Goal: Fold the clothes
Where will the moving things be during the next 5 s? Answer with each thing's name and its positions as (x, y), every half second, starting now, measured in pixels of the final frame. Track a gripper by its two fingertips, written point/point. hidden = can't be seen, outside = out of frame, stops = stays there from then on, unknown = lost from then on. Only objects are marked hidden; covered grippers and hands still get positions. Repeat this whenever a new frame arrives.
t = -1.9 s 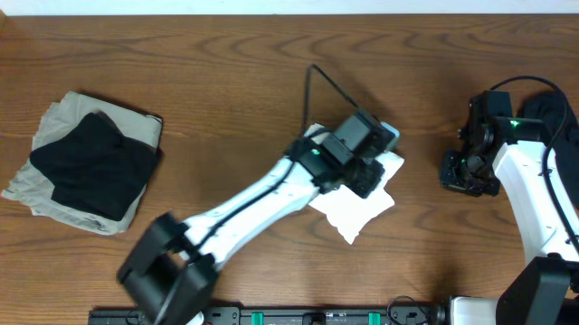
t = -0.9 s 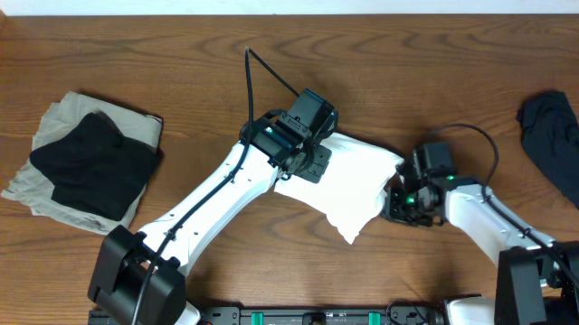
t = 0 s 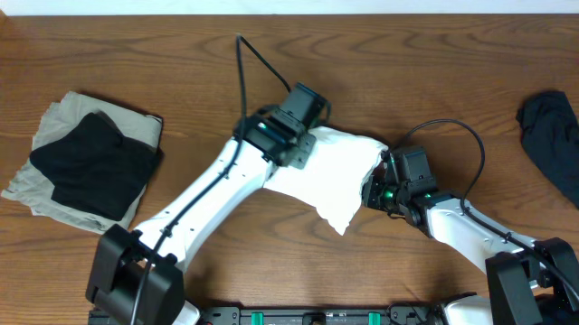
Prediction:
white folded garment: (326, 171) (326, 171) (326, 173) (327, 183) (328, 200) (327, 205) (324, 207) (321, 209) (321, 210) (317, 207) (308, 197)
robot's left gripper: (282, 136)/(302, 145) (270, 119)/(291, 131) (277, 144)/(298, 159) (284, 180)/(285, 180) (288, 215)/(289, 216) (278, 210)/(283, 211) (280, 177)/(289, 181) (281, 186)/(296, 187) (303, 218)/(317, 218) (294, 220)/(311, 220) (276, 163)/(293, 161)
robot's right gripper: (361, 191)/(366, 192) (361, 193)/(366, 194) (361, 193)/(366, 194) (372, 184)/(376, 186) (403, 177)/(407, 179) (390, 184)/(393, 185) (388, 171)/(389, 171) (377, 169)/(377, 169) (361, 175)/(361, 175) (355, 190)/(355, 190) (347, 210)/(347, 210)

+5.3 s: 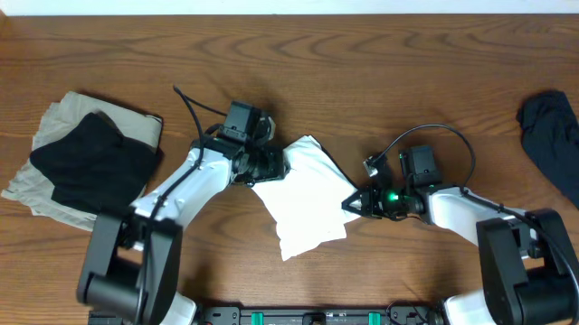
white folded garment: (309, 195) (310, 195) (312, 195) (314, 195) (316, 195) (291, 188) (226, 155) (165, 128) (124, 120) (110, 134) (96, 147)
robot's left gripper: (274, 170)/(291, 168) (258, 185)/(282, 181) (258, 214)/(282, 206) (282, 206)/(305, 201) (295, 206)/(296, 205) (275, 202)/(275, 202) (216, 148)/(217, 148) (151, 116)/(151, 116) (95, 114)/(96, 114) (66, 138)/(67, 137) (28, 174)/(63, 139)
robot's right gripper: (343, 206)/(343, 206) (350, 173)/(350, 173) (360, 170)/(360, 170) (345, 182)/(345, 182) (337, 190)/(337, 190) (353, 188)/(353, 188) (366, 178)/(366, 178) (375, 175)/(375, 175) (376, 180)/(376, 180) stops

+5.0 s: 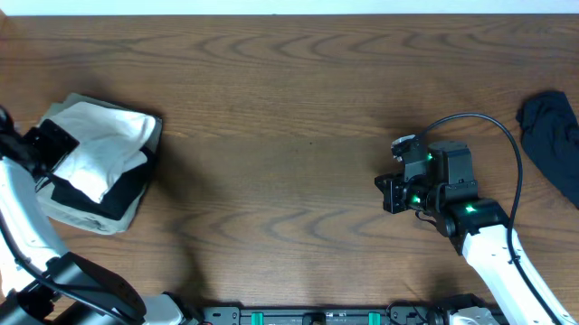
robot's left gripper: (28, 174)/(63, 139) (43, 163)/(73, 126) (144, 108)/(191, 103) (167, 113)/(214, 114) (141, 156)/(203, 170) (155, 205)/(211, 217) stops
robot's right gripper: (377, 180)/(377, 180) (378, 180)/(379, 180) (374, 171)/(413, 165) (382, 145)/(426, 138) (427, 179)/(480, 172) (451, 239)/(511, 232) (448, 250)/(506, 243) (456, 238)/(516, 236) (444, 208)/(501, 206) (428, 175)/(480, 174) (418, 182)/(467, 180)

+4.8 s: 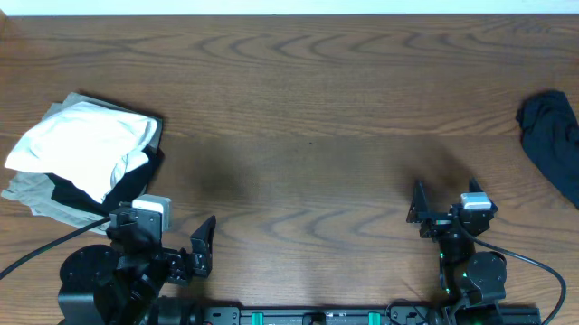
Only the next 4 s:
robot's left gripper: (156, 207)/(212, 219) (156, 207)/(212, 219) (157, 207)/(213, 219) (152, 222)/(205, 227) (155, 182)/(208, 187) (162, 182)/(211, 187) stops

